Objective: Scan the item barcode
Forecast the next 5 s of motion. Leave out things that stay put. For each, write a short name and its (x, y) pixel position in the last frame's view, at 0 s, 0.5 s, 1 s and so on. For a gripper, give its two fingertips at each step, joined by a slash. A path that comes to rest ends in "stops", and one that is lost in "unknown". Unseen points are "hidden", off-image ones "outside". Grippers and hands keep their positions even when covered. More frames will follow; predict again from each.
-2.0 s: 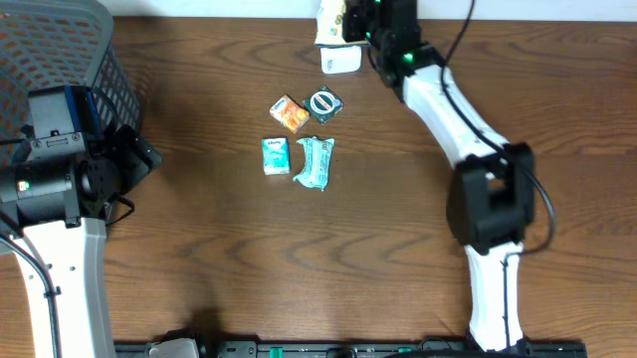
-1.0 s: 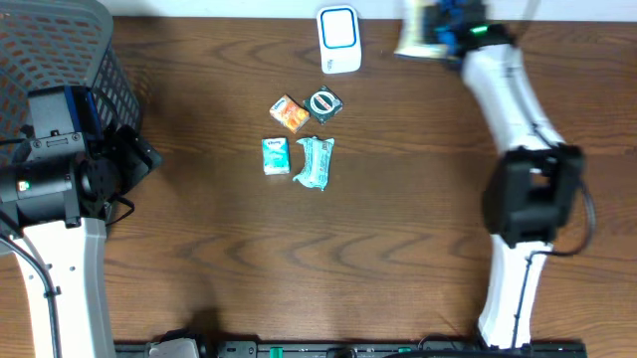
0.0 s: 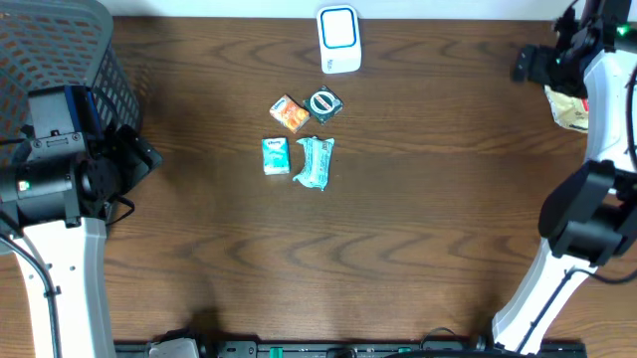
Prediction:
robot's right gripper: (510, 68)/(555, 81) (389, 69)/(425, 78) (315, 115)/(357, 109) (304, 149)/(347, 146) (284, 151)/(330, 147) (271, 152)/(316, 145) (277, 167)/(317, 157) (293, 168)/(325, 159) (302, 169)/(332, 159) (310, 169)/(331, 163) (325, 170)/(326, 170)

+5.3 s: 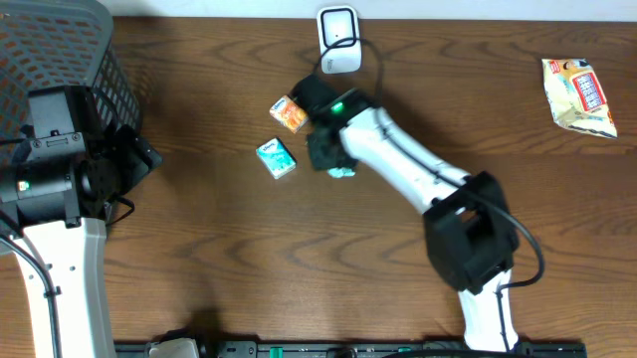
light teal wipes packet: (337, 155) (341, 154) (368, 161) (369, 161) (369, 161) (369, 161) (369, 161) (378, 163) (384, 164) stops
robot's right gripper: (333, 159)/(334, 159) (339, 159)/(340, 159) (364, 165)/(374, 171) (378, 157)/(407, 167) (373, 143)/(384, 144) (342, 152)/(351, 151) (355, 165)/(355, 165) (380, 166)/(384, 166) (364, 160)/(403, 158) stops

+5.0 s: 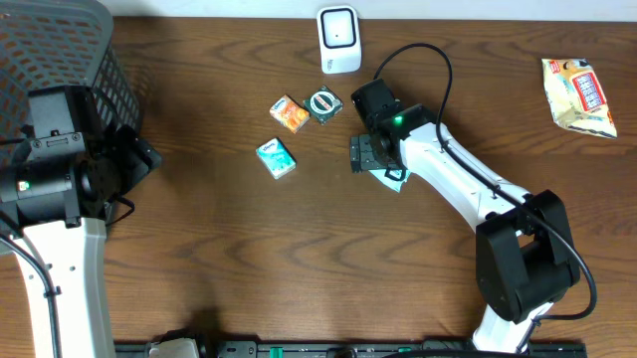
light teal wipes packet: (385, 164) (385, 164) (385, 164) (385, 164) (385, 164) (385, 165) (384, 166) (362, 177) stops
robot's right gripper: (361, 159)/(404, 157) (359, 158)/(406, 156) (368, 144)/(405, 144) (390, 135)/(426, 138) (381, 138)/(413, 138) (382, 151)/(411, 150) (375, 163)/(393, 163) (344, 178)/(364, 178) (353, 174)/(377, 172) (345, 173)/(384, 172) (344, 175)/(387, 175)

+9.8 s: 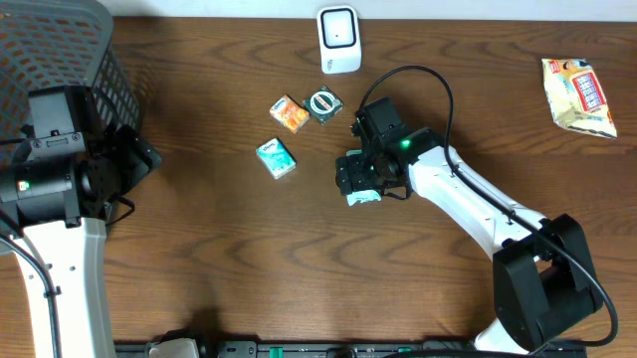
light teal wipes packet: (362, 177) (362, 177) (362, 177) (362, 179) (362, 180) (362, 180) (357, 182) (356, 188) (356, 197) (381, 196) (394, 194)
robot's right gripper: (338, 181)/(376, 176) (345, 177)/(371, 173) (342, 174)/(355, 172) (346, 183)/(364, 178) (356, 183)/(367, 180) (360, 184)/(369, 181) (355, 187)/(357, 187) (319, 190)/(320, 190) (332, 213)/(338, 215) (373, 187)/(397, 196) (386, 179)/(418, 184)

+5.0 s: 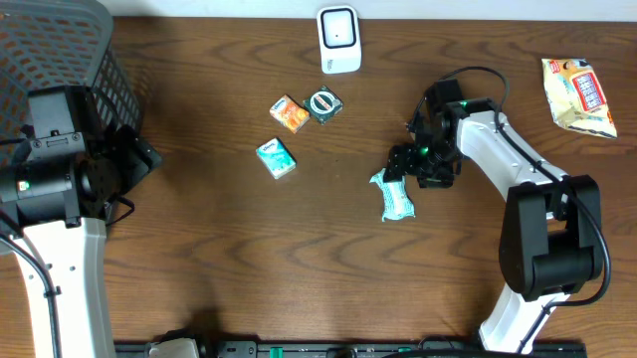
light teal wipes packet: (394, 194) (394, 194) (394, 193) (397, 186) (399, 178) (402, 170) (402, 168) (402, 168) (404, 169) (413, 174) (413, 174)
robot's right gripper: (386, 179)/(418, 184) (391, 194)/(411, 196) (403, 189)/(428, 191) (367, 214)/(379, 211) (380, 220)/(393, 219) (406, 182)/(422, 185) (392, 156)/(413, 161) (386, 136)/(406, 140) (376, 154)/(390, 156) (387, 187)/(405, 189) (381, 159)/(403, 160)

